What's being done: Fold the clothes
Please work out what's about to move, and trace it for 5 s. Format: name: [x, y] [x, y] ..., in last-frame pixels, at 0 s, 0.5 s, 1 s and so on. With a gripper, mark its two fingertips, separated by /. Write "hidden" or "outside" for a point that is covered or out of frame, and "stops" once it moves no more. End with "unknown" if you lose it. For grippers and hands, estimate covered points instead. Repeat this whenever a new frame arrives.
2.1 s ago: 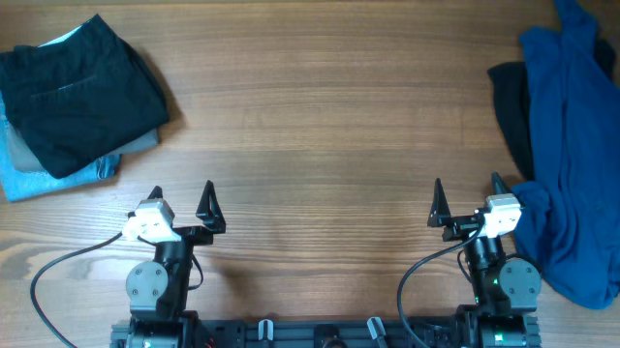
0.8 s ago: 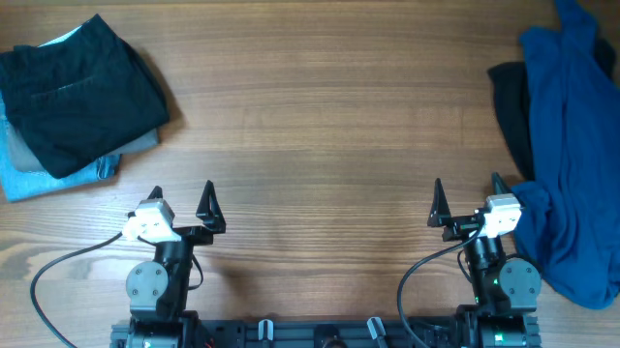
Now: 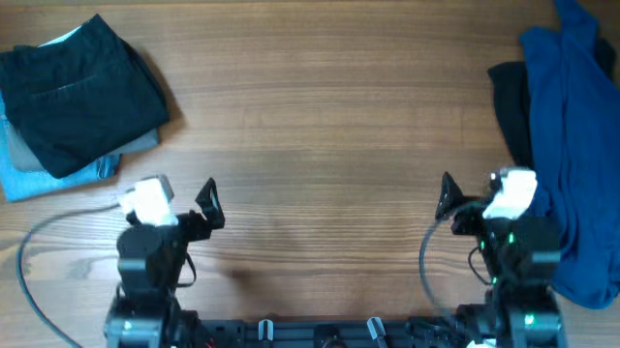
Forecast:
blue polo shirt: [575, 162] [575, 161] [574, 160] [539, 147] [497, 143] [464, 150] [464, 150] [468, 149] [355, 125] [325, 119] [323, 115]
crumpled black garment: [559, 153] [559, 153] [559, 153] [557, 154] [555, 155] [552, 155] [552, 155] [552, 155] [528, 155] stops
robot's left gripper: [163, 190]/[211, 182] [166, 180]/[214, 167] [167, 180]/[214, 168] [167, 180]/[214, 168] [167, 180]/[214, 168] [185, 165]/[230, 155] [267, 198]/[300, 178] [337, 191]/[337, 191] [171, 66]/[189, 48] [256, 207]/[290, 182] [259, 173]/[259, 173]
robot's right gripper: [446, 175]/[497, 177] [453, 174]/[497, 194] [507, 218]/[508, 219] [509, 88]/[513, 88] [359, 128]/[362, 123] [413, 134]/[447, 139] [466, 136]/[505, 154] stops

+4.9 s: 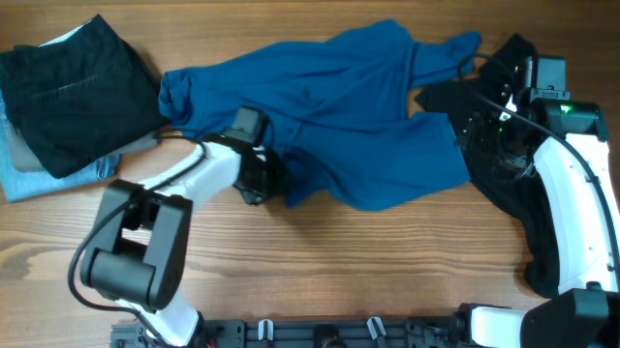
blue polo shirt: [327, 117] [303, 108] [303, 108] [303, 108] [300, 110] [293, 118] stops
crumpled black garment: [523, 155] [523, 155] [523, 155] [523, 155] [523, 155] [524, 155] [535, 161] [578, 184] [586, 189] stops
robot's left gripper: [283, 191]/[283, 191] [166, 127]/[180, 108] [232, 199]/[270, 173] [304, 218]/[328, 201] [268, 197]/[269, 197] [182, 202]/[182, 201] [157, 213]/[157, 213] [157, 215]/[158, 215] [157, 214]/[157, 214] stops
robot's right gripper: [463, 137]/[506, 156] [462, 133]/[509, 153] [457, 132]/[499, 148] [454, 134]/[498, 149] [454, 130]/[499, 145] [458, 138]/[460, 139] [431, 118]/[433, 118] [575, 141]/[582, 149] [475, 117]/[494, 133] [418, 120]/[440, 136] [429, 121]/[444, 133]

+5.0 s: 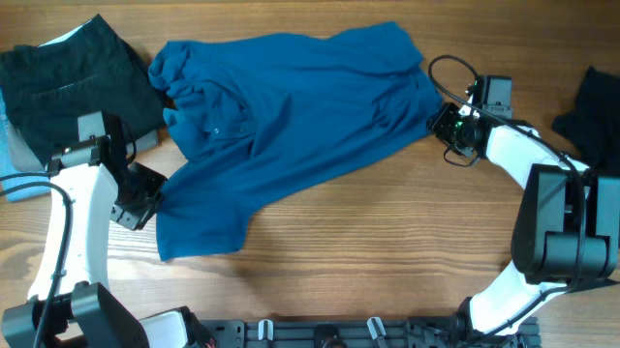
blue polo shirt: [289, 121] [314, 127] [340, 132] [347, 144] [339, 140] [344, 130] [345, 128] [345, 128] [345, 128] [345, 129] [340, 145]
robot's left gripper: [156, 211]/[156, 210] [156, 210]/[156, 210] [175, 214]/[175, 214] [181, 227]/[181, 227] [174, 196]/[174, 196] [181, 162]/[181, 162] [196, 159]/[196, 159] [176, 181]/[210, 150] [184, 209]/[217, 180] [197, 195]/[201, 192] [171, 214]/[172, 212]
robot's right gripper: [429, 121]/[444, 133] [439, 134]/[439, 135] [548, 172]/[549, 173] [560, 206]/[560, 207] [564, 184]/[564, 185] [554, 134]/[555, 135] [520, 120]/[522, 121] [498, 113]/[518, 132] [497, 161]/[517, 178] [505, 173]/[506, 173] [514, 205]/[515, 205]

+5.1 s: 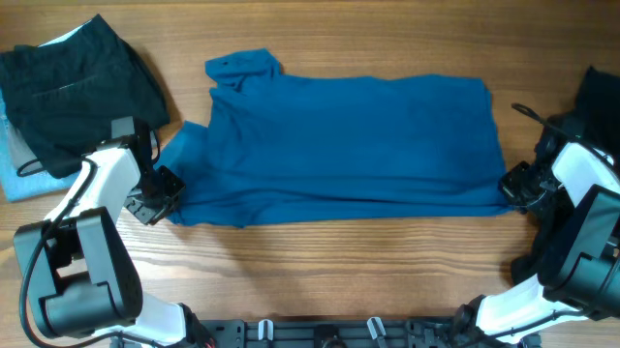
robot's left gripper: [171, 214]/[172, 212] [169, 193]/[192, 170] [196, 189]/[222, 170] [196, 189]/[222, 169] [196, 189]/[222, 169] [196, 189]/[222, 169] [196, 189]/[222, 169] [197, 185]/[222, 167] [251, 181]/[282, 180] [255, 205]/[280, 208] [263, 206]/[276, 208]
robot's right gripper: [514, 207]/[515, 208] [509, 189]/[527, 207] [498, 176]/[516, 194] [496, 171]/[510, 186] [494, 180]/[503, 191] [497, 182]/[506, 194] [498, 186]/[498, 186] [503, 146]/[504, 147] [503, 150]/[503, 151] stops

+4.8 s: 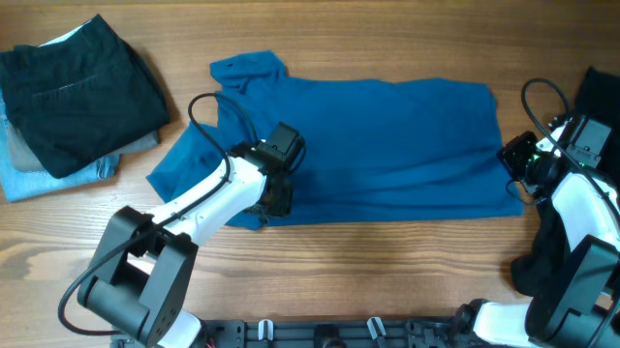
robot's left gripper: [262, 206]/[275, 209] [260, 211]/[273, 213] [265, 203]/[265, 203] [245, 160]/[270, 155] [234, 205]/[258, 201] [229, 194]/[259, 190] [210, 82]/[240, 71] [225, 78]/[245, 65] [247, 66]/[247, 66] [250, 78]/[250, 78] [251, 93]/[251, 93]
robot's right gripper: [503, 152]/[503, 152] [502, 152]/[503, 152] [502, 152]/[502, 153] [500, 147]/[508, 160] [494, 200]/[503, 211] [499, 216]/[510, 229] [506, 145]/[530, 170] [504, 148]/[528, 173] [512, 114]/[535, 135] [491, 86]/[516, 101] [489, 108]/[489, 108]

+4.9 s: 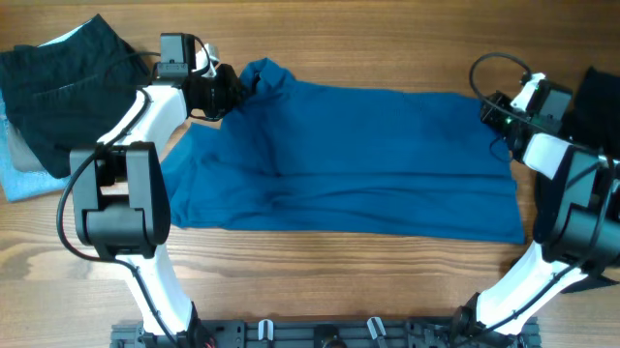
blue polo shirt: [343, 161] [343, 159] [335, 173] [326, 191] [325, 191] [325, 192] [325, 192] [325, 192] [325, 192] [325, 192] [334, 188]
robot's left gripper: [251, 93]/[251, 93] [250, 62]/[250, 62] [230, 125]/[231, 125] [201, 171]/[201, 171] [191, 179]/[198, 175] [186, 153]/[199, 145] [236, 170]/[252, 163] [233, 177]/[251, 170] stops
robot's right gripper: [484, 100]/[499, 109] [505, 90]/[505, 90] [529, 154]/[529, 154] [529, 170]/[532, 171] [522, 182]/[536, 190] [501, 179]/[521, 192] [503, 201]/[503, 201] [511, 209]/[517, 213] [499, 200]/[517, 214] [504, 214]/[506, 216] [522, 119]/[523, 120]

